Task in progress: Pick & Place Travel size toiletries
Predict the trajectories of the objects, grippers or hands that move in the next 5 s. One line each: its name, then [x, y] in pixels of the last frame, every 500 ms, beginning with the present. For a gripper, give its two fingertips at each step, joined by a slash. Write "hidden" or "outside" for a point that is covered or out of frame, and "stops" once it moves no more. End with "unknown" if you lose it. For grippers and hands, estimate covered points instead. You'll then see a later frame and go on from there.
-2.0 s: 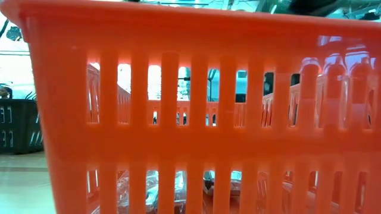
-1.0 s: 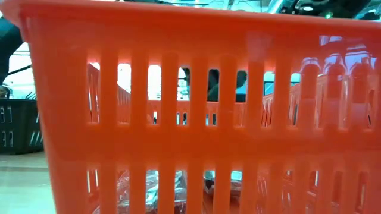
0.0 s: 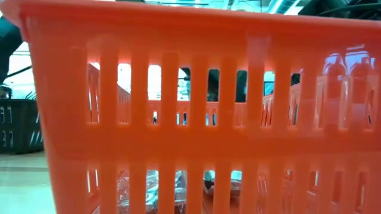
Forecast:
right gripper: [224, 109]/[232, 114] [224, 113]/[232, 118] [224, 115]/[232, 119] [224, 117]/[232, 122] stops

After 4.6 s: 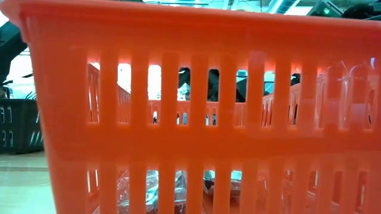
left gripper: [226, 113]/[219, 115] [226, 113]/[219, 115] [225, 113]/[218, 115] [224, 114]/[217, 116] [223, 115]/[216, 117] [221, 117]/[214, 119] [220, 118]/[213, 120] [219, 119]/[212, 121] [219, 119]/[211, 122] [216, 121]/[209, 124] [214, 123]/[206, 125]
right gripper: [224, 118]/[232, 122] [225, 119]/[234, 124] [227, 121]/[235, 126] [220, 115]/[228, 119] [218, 112]/[226, 117] [218, 112]/[226, 117] [217, 114]/[226, 118] [215, 117]/[223, 122] [216, 119]/[224, 124] [213, 120]/[221, 125] [210, 122]/[218, 126]

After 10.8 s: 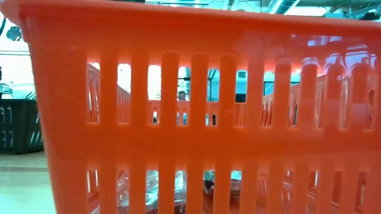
right gripper: outside outside outside outside outside outside outside outside outside [256, 82]/[273, 84] [251, 86]/[266, 90]

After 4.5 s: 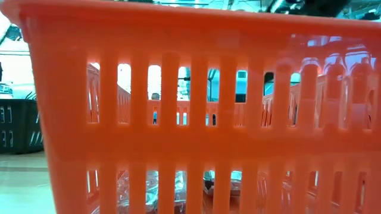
left gripper: outside outside [250, 104]/[238, 107] [247, 111]/[239, 113] [242, 112]/[235, 114] [234, 111]/[227, 113] [228, 111]/[220, 113] [225, 112]/[218, 115] [225, 113]/[218, 115] [223, 108]/[215, 111] [219, 101]/[210, 103]
right gripper: [255, 80]/[271, 82] [251, 86]/[266, 91] [247, 93]/[260, 99] [234, 97]/[244, 103] [228, 99]/[237, 105] [229, 103]/[237, 108] [231, 110]/[239, 115] [231, 113]/[239, 118] [231, 114]/[239, 119] [239, 103]/[248, 108] [251, 86]/[261, 90]

